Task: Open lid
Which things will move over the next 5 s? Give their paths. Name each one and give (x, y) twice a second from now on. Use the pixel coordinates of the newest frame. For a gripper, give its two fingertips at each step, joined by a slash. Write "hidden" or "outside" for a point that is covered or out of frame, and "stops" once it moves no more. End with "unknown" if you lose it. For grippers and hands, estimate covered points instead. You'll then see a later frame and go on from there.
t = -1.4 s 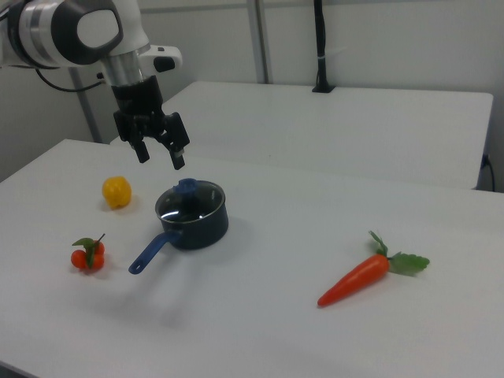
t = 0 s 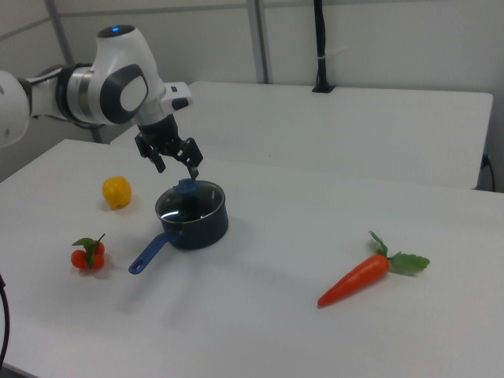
glass lid with blue knob: (190, 200) (190, 200) (190, 200) (190, 200) (190, 201) (191, 201) (191, 195) (192, 190) (194, 187) (241, 222) (248, 257)
gripper: (194, 177)/(164, 172) (201, 192)/(172, 188) (201, 193)/(174, 190) (200, 194)/(174, 190) (200, 194)/(175, 190) (199, 195)/(177, 191) (199, 192)/(178, 188) (197, 189)/(178, 186) (200, 174)/(181, 170) (251, 209)/(230, 204) (257, 249)/(236, 243)

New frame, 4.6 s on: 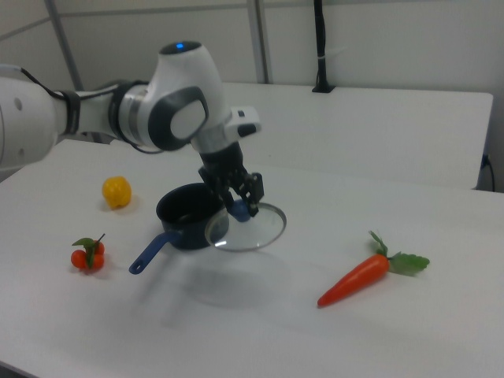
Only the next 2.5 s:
glass lid with blue knob: (246, 226) (249, 261) (248, 270) (248, 278) stops
gripper: (254, 214)/(233, 209) (257, 250)/(236, 244) (256, 263)/(236, 257) (260, 260)/(228, 250) (238, 209)/(205, 202) (170, 173)/(136, 170)

